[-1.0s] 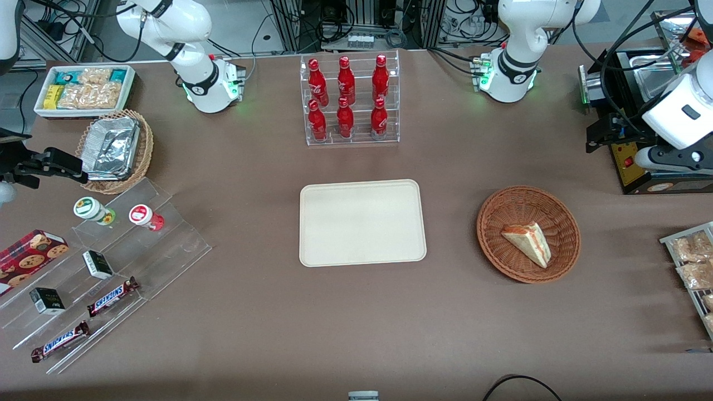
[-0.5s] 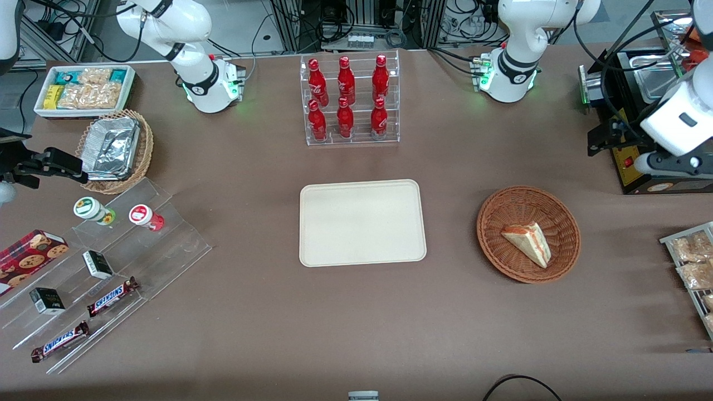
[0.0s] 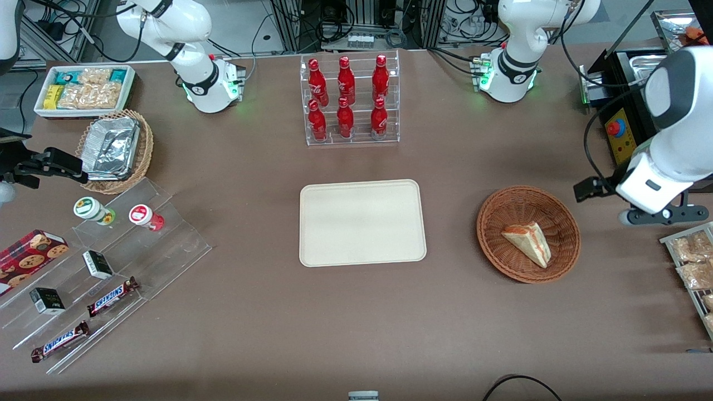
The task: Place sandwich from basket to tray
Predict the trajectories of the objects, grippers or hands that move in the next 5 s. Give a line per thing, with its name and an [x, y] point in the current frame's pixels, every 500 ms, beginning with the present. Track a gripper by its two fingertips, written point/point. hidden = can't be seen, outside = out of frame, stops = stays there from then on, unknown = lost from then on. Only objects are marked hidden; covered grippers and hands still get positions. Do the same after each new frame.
triangular sandwich: [529, 243] [529, 243] [529, 243] [529, 243] [529, 243] [531, 243] [524, 241] [447, 236] [381, 229] [363, 228] [361, 224]
gripper: [579, 198]/[620, 195] [558, 229]/[588, 212] [534, 246]/[559, 227] [524, 244]/[547, 225] [519, 241]/[542, 223] [525, 238]/[534, 231] [528, 231]/[534, 228] [436, 212]/[443, 211] [376, 212]/[381, 212] [362, 213]/[367, 213] [357, 209]/[362, 209]

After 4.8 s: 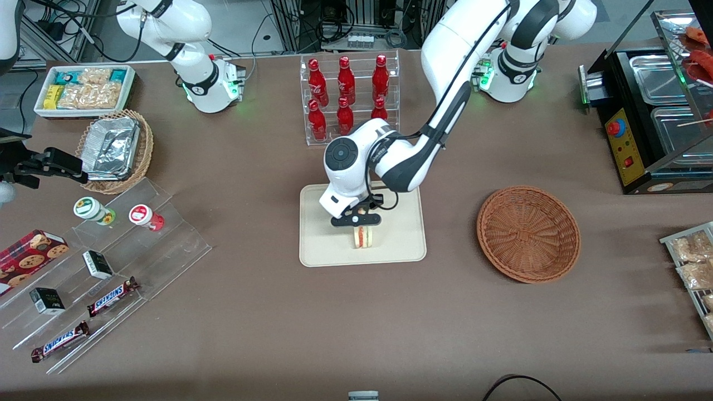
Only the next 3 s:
gripper: [360, 211]/[365, 211] [350, 207]/[364, 206] [349, 213]/[381, 207] [416, 216]/[453, 202] [492, 215]/[533, 200] [567, 184]/[612, 178] [588, 158]/[633, 159]

